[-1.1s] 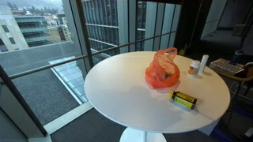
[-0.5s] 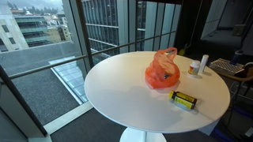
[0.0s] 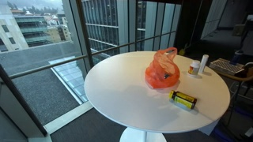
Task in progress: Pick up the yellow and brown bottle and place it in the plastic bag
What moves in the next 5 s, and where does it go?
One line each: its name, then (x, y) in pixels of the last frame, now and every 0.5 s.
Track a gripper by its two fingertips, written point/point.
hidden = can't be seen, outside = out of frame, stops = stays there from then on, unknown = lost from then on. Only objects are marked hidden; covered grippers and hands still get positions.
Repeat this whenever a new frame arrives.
yellow and brown bottle: (183, 100) (183, 100) (183, 100) (183, 100) (183, 100) (183, 100) (183, 100) (183, 100) (183, 99) (180, 93) (177, 82)
gripper: outside/(250, 31) (239, 36)/(223, 40) (223, 50)/(208, 54) (223, 51)/(207, 56) (210, 65)/(196, 70) (203, 78)/(192, 85) (197, 84)/(186, 92) (191, 88)/(181, 96) (187, 94)/(180, 99) (183, 92)/(178, 96) (179, 76)/(173, 79)

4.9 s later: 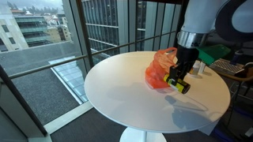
yellow and brown bottle: (177, 84) (175, 77) (173, 71) (171, 67) (167, 67) (163, 69) (161, 71) (160, 73) (159, 76) stops
gripper: (180, 81)/(174, 84) (178, 68)/(171, 70) (177, 66)/(169, 67) (176, 65)/(168, 66) (173, 66)/(165, 67) (166, 66)/(158, 66) (164, 71)/(156, 71) (166, 70)/(152, 72) (167, 65)/(153, 66) (178, 60)/(164, 62) (190, 52)/(176, 55)

